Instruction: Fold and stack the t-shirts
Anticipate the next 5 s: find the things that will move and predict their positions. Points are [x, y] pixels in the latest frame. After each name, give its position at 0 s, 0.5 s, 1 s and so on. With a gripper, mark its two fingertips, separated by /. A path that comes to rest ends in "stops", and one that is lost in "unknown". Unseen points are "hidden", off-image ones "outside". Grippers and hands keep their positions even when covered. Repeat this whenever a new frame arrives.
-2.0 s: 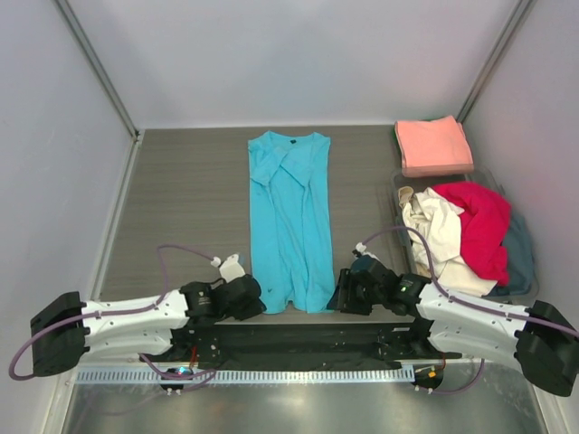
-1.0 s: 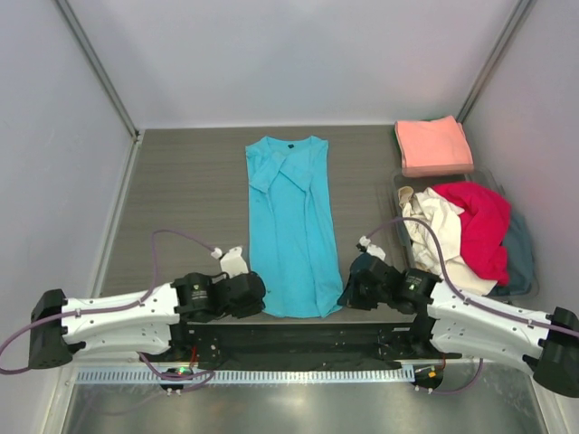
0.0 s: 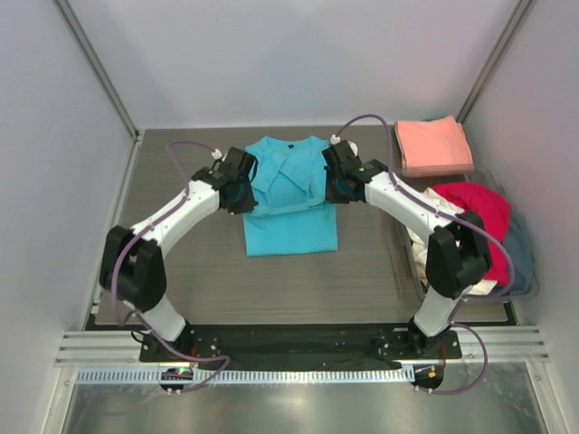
turquoise t-shirt: [289, 197] [289, 192] [289, 191] [289, 191] [289, 191] [289, 191] [289, 191] [289, 203] [287, 223] [286, 221] [286, 215]
robot's left gripper: [249, 210]/[249, 210] [250, 190]/[250, 190] [242, 166]/[255, 160] [224, 195]/[237, 187] [237, 251]/[250, 243] [245, 245]/[254, 239] [253, 238]/[253, 238] [251, 251]/[251, 251] [238, 258]/[238, 258] [236, 221]/[236, 221] [238, 193]/[238, 193]
robot's right gripper: [332, 200]/[332, 200] [327, 182]/[328, 182] [318, 157]/[340, 162] [331, 195]/[354, 201] [329, 230]/[343, 235] [332, 235]/[335, 235] [332, 235]/[333, 235] [340, 242]/[340, 242] [348, 254]/[348, 254] [341, 216]/[341, 216] [334, 188]/[334, 188]

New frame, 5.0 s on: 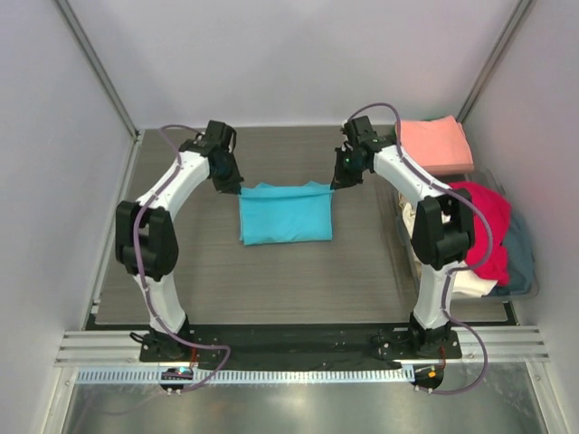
turquoise t-shirt: [286, 214] [284, 212] [284, 212] [281, 213] [308, 194] [366, 156] [403, 141] [411, 132] [421, 126] [428, 124] [432, 131]
robot's left gripper: [239, 192]/[239, 192] [234, 174]/[246, 169] [214, 195]/[229, 189] [190, 245]/[208, 238] [185, 243]/[206, 236] [186, 241]/[206, 234] [190, 242]/[209, 235] [190, 243]/[209, 236] stops
robot's right gripper: [334, 187]/[334, 187] [327, 171]/[347, 176] [319, 192]/[340, 199] [304, 195]/[318, 199] [320, 182]/[321, 182] [380, 136]/[381, 136] [413, 114]/[414, 114] [422, 108]/[424, 108] [436, 100]/[437, 100] [446, 99]/[448, 99] [458, 116]/[459, 116]

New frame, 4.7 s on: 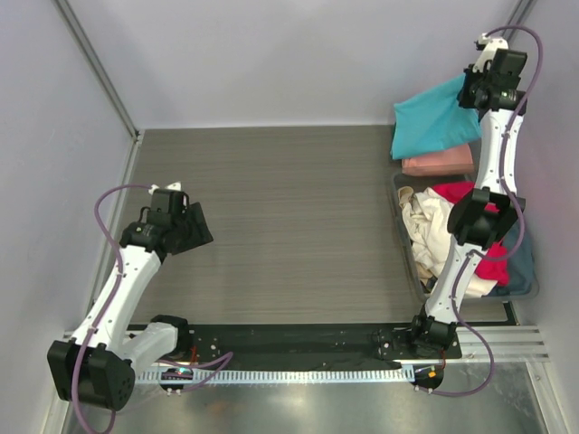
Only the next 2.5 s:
turquoise t-shirt: [436, 120] [429, 141] stops
robot's left gripper: [192, 244]/[211, 237] [195, 246]/[214, 240] [196, 244]/[215, 238] [192, 241]/[212, 235] [177, 240]/[209, 229] [164, 240]/[196, 227]
robot's right gripper: [460, 97]/[462, 97] [458, 131]/[464, 132] [468, 112]/[496, 121] [486, 60]/[513, 79] [327, 197]/[354, 200] [321, 244]/[345, 246]

